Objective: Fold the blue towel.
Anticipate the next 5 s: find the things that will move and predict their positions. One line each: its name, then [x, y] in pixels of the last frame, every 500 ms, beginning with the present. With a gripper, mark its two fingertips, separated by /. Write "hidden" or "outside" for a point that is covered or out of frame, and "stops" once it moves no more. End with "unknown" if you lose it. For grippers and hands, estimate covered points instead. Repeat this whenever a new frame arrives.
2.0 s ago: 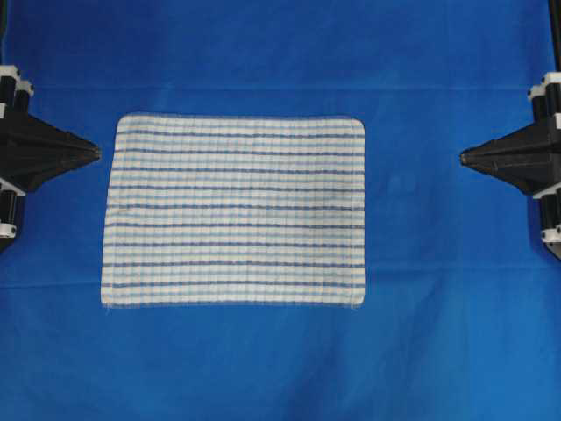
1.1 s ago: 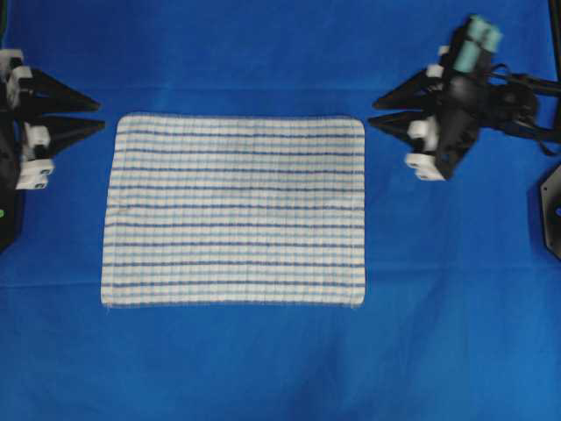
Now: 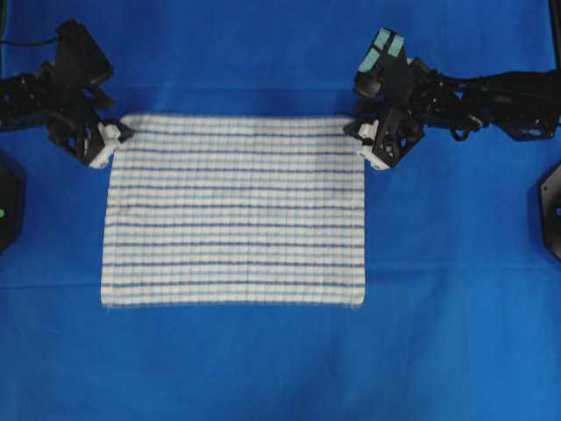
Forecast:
blue-striped white towel: [235, 210] [234, 208] [235, 208] [233, 219] [234, 244] [234, 252] stops
robot's left gripper: [114, 104]/[135, 136] [125, 119]/[127, 122] [128, 114]/[130, 117] [127, 140]/[129, 143] [113, 204]/[113, 208] [97, 262]/[97, 266] [97, 265]/[97, 269] [101, 244]/[97, 293] [110, 205]/[114, 250] [110, 193]/[121, 233] [113, 203]/[119, 221]
robot's right gripper: [343, 138]/[361, 102] [346, 127]/[353, 113] [349, 127]/[357, 113] [344, 156]/[349, 139] [358, 218]/[360, 200] [361, 251]/[362, 233] [358, 265]/[359, 246] [351, 286]/[354, 237] [342, 229]/[352, 183] [346, 231]/[357, 188] [346, 224]/[354, 192]

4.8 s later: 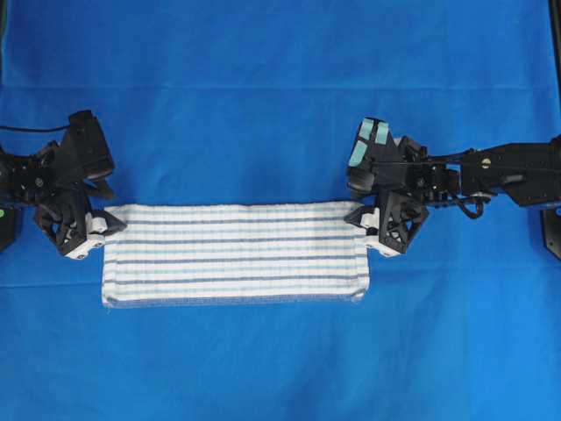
blue-striped white towel: [235, 253] [236, 253] [235, 242] [235, 198] [241, 185] [264, 164] [280, 143] [302, 135] [335, 150] [338, 161] [313, 161]
robot's left gripper: [111, 196]/[122, 230] [113, 210]/[115, 215] [109, 208]/[111, 213] [106, 191]/[108, 197] [113, 192]/[114, 198] [168, 226]/[168, 233] [248, 262]/[247, 269] [294, 271]/[294, 278] [372, 286]/[371, 294] [323, 276]/[323, 283] [281, 276]/[281, 282]
robot's right gripper: [345, 230]/[356, 187] [348, 216]/[352, 200] [350, 210]/[354, 193] [360, 191]/[364, 172] [361, 175]/[365, 155] [352, 85]/[361, 67] [316, 14]/outside outside [351, 12]/outside [321, 21]/[330, 5] [299, 25]/[308, 10]

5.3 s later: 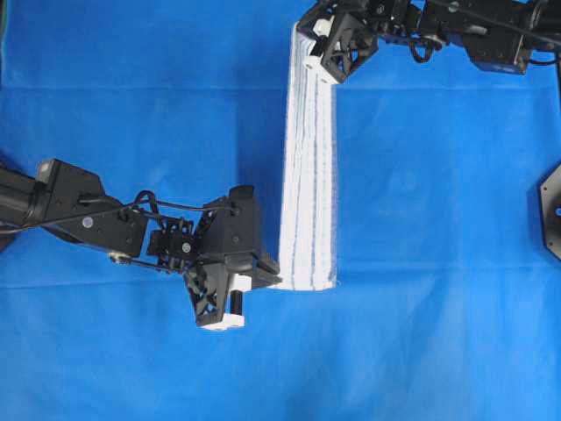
blue-striped white towel: [309, 162] [302, 161] [295, 161] [288, 160] [288, 160] [288, 160] [288, 159] [288, 159] [288, 159] [288, 159] [287, 189]
robot's left gripper: [280, 276]/[279, 285] [257, 244]/[256, 287] [217, 148]/[216, 197] [171, 91]/[177, 140] [191, 58]/[205, 116] [229, 7]/[254, 55] [257, 11]/[281, 52] [267, 40]/[270, 46] [268, 39]/[271, 44] [266, 39]/[269, 44] [260, 108]/[261, 114]
robot's right gripper: [297, 29]/[306, 13] [289, 40]/[309, 2] [318, 72]/[334, 27] [366, 114]/[377, 66] [346, 89]/[366, 35] [332, 59]/[359, 17] [325, 62]/[352, 25] [329, 56]/[338, 43] [331, 57]/[340, 44] [331, 58]/[341, 43] [330, 125]/[337, 108]

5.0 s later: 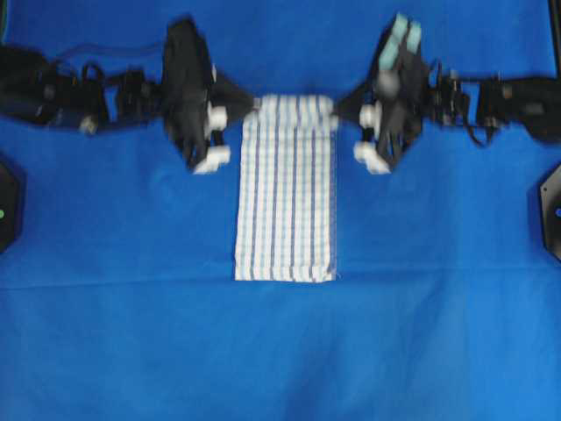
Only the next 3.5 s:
blue-striped white towel: [287, 189] [287, 210] [286, 218] stops
robot's left gripper: [260, 108]/[261, 114] [254, 203]/[254, 210] [245, 241]/[245, 247] [251, 247]/[251, 253] [250, 232]/[246, 272] [210, 225]/[202, 271] [122, 182]/[109, 234] [77, 150]/[72, 199]
robot's right gripper: [330, 125]/[337, 108] [335, 205]/[337, 187] [328, 242]/[329, 223] [326, 248]/[328, 229] [314, 279]/[316, 228] [350, 270]/[347, 211] [455, 237]/[445, 171] [482, 218]/[478, 159]

